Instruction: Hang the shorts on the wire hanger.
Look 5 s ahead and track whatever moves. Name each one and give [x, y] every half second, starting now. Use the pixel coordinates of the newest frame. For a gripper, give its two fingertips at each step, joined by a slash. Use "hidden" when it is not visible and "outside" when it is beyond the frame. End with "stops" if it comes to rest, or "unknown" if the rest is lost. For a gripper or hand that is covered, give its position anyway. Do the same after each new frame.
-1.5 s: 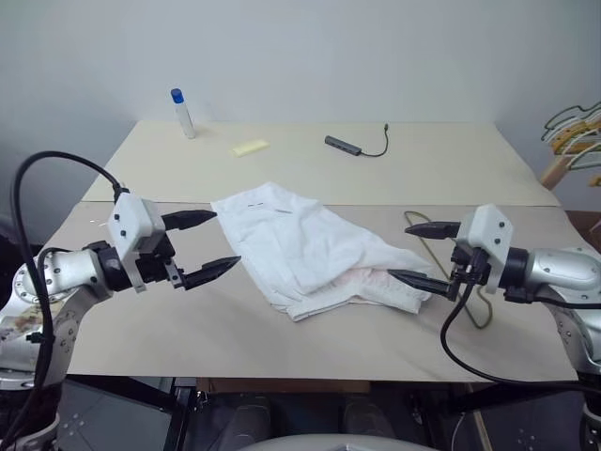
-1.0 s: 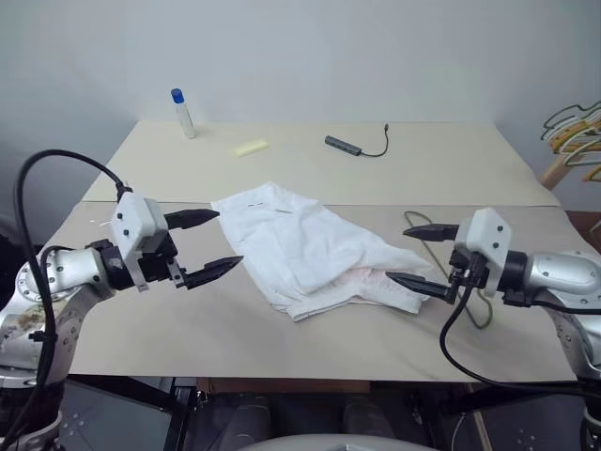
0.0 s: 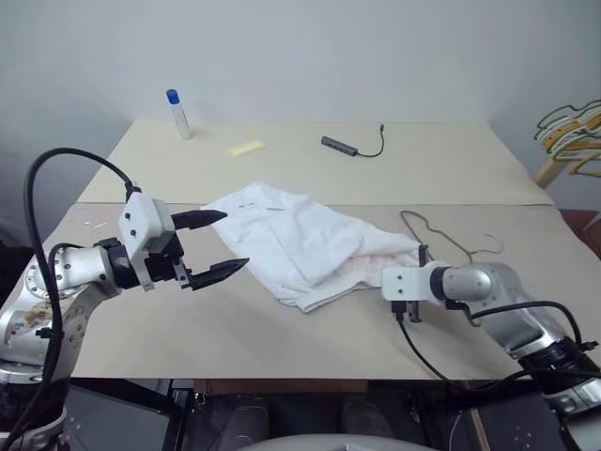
white shorts: [302, 247] [319, 242] [336, 238] [345, 234] [344, 235] [344, 237] [333, 241] [316, 261] [300, 52] [288, 133] [274, 261]
green wire hanger: [454, 260] [451, 259] [447, 258] [445, 257] [442, 257] [440, 257] [429, 248] [430, 251] [424, 244] [418, 246] [414, 250]
left gripper: [228, 215]/[250, 258] [231, 214]/[252, 258] [233, 213]/[254, 257] [234, 212]/[254, 256] [238, 226]/[251, 254] [242, 240]/[245, 249] [219, 261]/[219, 265] [216, 275]/[216, 280] [154, 0]/[158, 0] [176, 136]/[178, 137] [218, 363]/[218, 366]
right gripper: [395, 272]/[393, 303] [387, 271]/[387, 300] [379, 270]/[380, 297] [377, 277]/[377, 285] [384, 269]/[384, 274] [393, 257]/[393, 263] [393, 253]/[393, 260] [388, 249]/[388, 254] [407, 0]/[404, 1] [401, 96]/[399, 100] [362, 252]/[362, 257]

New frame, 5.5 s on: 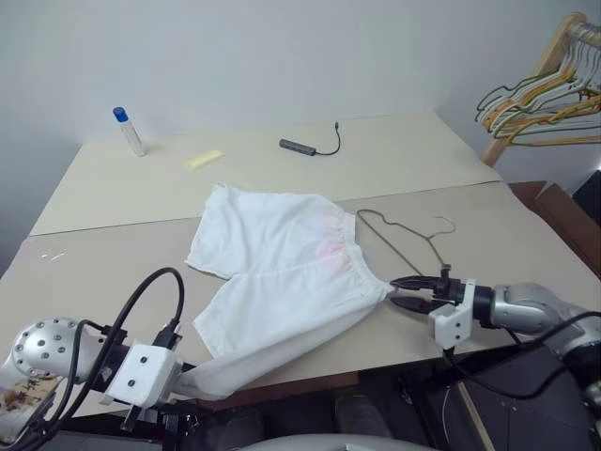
white shorts: [282, 284] [291, 285] [287, 287] [288, 287] [263, 295] [250, 298] [248, 299] [255, 297] [281, 288] stops
green wire hanger: [419, 252] [425, 256] [421, 254] [443, 201] [382, 189] [350, 180] [337, 176] [329, 186] [333, 195] [338, 210] [421, 225]
left gripper: [214, 374]/[212, 397] [216, 213]/[224, 259] [274, 221]/[282, 262] [273, 177]/[286, 214] [288, 185]/[296, 221] [290, 205]/[296, 235] [283, 213]/[285, 225] [277, 222]/[277, 225] [280, 226]/[280, 231] [284, 223]/[285, 241] [235, 168]/[254, 210]
right gripper: [390, 282]/[389, 299] [457, 241]/[435, 273] [453, 269]/[444, 281] [472, 255]/[467, 259] [431, 204]/[430, 210] [411, 180]/[409, 192] [405, 176]/[399, 203] [402, 182]/[390, 222] [382, 213]/[378, 229] [385, 231]/[383, 237] [430, 285]/[428, 288]

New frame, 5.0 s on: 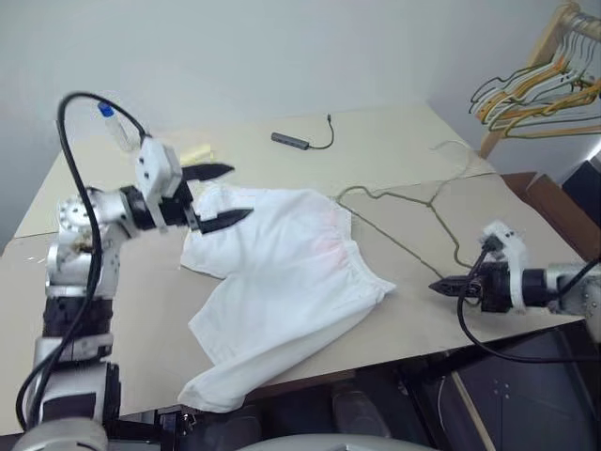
white shorts: [281, 288] [285, 286] [288, 285] [293, 282] [299, 279] [286, 286] [275, 297] [266, 304] stops
green wire hanger: [421, 225] [421, 240] [411, 244] [405, 229] [398, 213] [369, 195] [341, 194] [316, 188] [311, 178] [306, 167] [302, 171]
left gripper: [235, 168]/[254, 210] [239, 185]/[257, 228] [239, 189]/[256, 235] [235, 186]/[253, 233] [232, 183]/[251, 230] [242, 178]/[257, 211] [254, 198]/[261, 215] [261, 214]/[262, 218] [257, 211]/[258, 215] stops
right gripper: [430, 285]/[428, 288] [426, 300]/[424, 303] [421, 302]/[420, 305] [421, 282]/[420, 285] [421, 262]/[420, 266] [410, 238]/[407, 245] [395, 226]/[389, 239] [404, 207]/[390, 229] [370, 227]/[362, 241] [335, 248]/[334, 252] [340, 246]/[339, 250]

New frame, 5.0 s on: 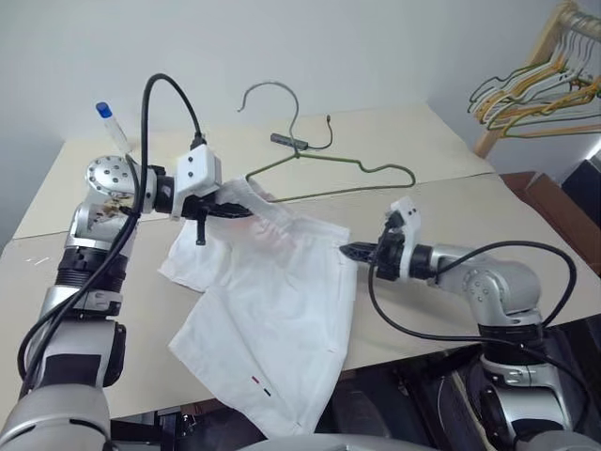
white shorts: [266, 302] [272, 301] [273, 300] [277, 300] [285, 301] [293, 302] [295, 304] [296, 304] [298, 301] stops
green wire hanger: [302, 171] [289, 179] [291, 176] [287, 179] [278, 189] [268, 198] [265, 216] [260, 224] [255, 227] [256, 230] [266, 227]
left gripper: [253, 210]/[254, 214] [245, 220]/[246, 224] [244, 217]/[245, 221] [240, 220]/[241, 224] [235, 230]/[236, 234] [230, 240]/[230, 244] [227, 250]/[228, 254] [225, 248]/[226, 252] [223, 249]/[224, 253] [223, 248]/[224, 252] [230, 244]/[231, 248]
right gripper: [340, 246]/[339, 250] [345, 258]/[344, 262] [326, 254]/[326, 257] [330, 250]/[329, 253] [345, 243]/[344, 245] [360, 235]/[359, 238] [363, 235]/[363, 239] [363, 236]/[363, 240] [360, 234]/[359, 237] [354, 230]/[353, 233] [350, 223]/[344, 239]

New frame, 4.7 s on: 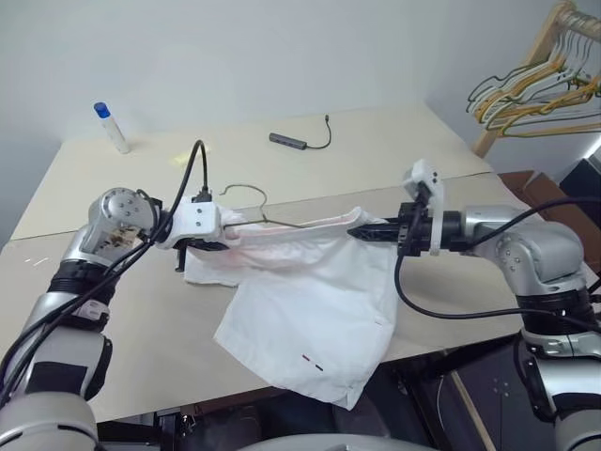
white shorts: [300, 297] [299, 299] [299, 299] [298, 298] [294, 294] [342, 275] [427, 245] [533, 225] [559, 244] [561, 253] [563, 256]
green wire hanger: [263, 228] [268, 227] [275, 225] [285, 221] [299, 211] [396, 194] [488, 180] hidden hidden hidden hidden
left gripper: [228, 245]/[229, 249] [232, 243]/[233, 247] [236, 242]/[237, 245] [242, 229]/[244, 240] [252, 196]/[257, 229] [264, 127]/[280, 166] [284, 71]/[311, 106] [295, 82]/[321, 118] [291, 91]/[319, 128] [291, 93]/[318, 132] [283, 91]/[312, 134]
right gripper: [347, 230]/[347, 233] [352, 219]/[343, 242] [347, 224]/[336, 249] [335, 245]/[331, 253] [341, 251]/[338, 256] [399, 247]/[397, 251] [484, 234]/[483, 237] [574, 218]/[573, 222] outside outside outside

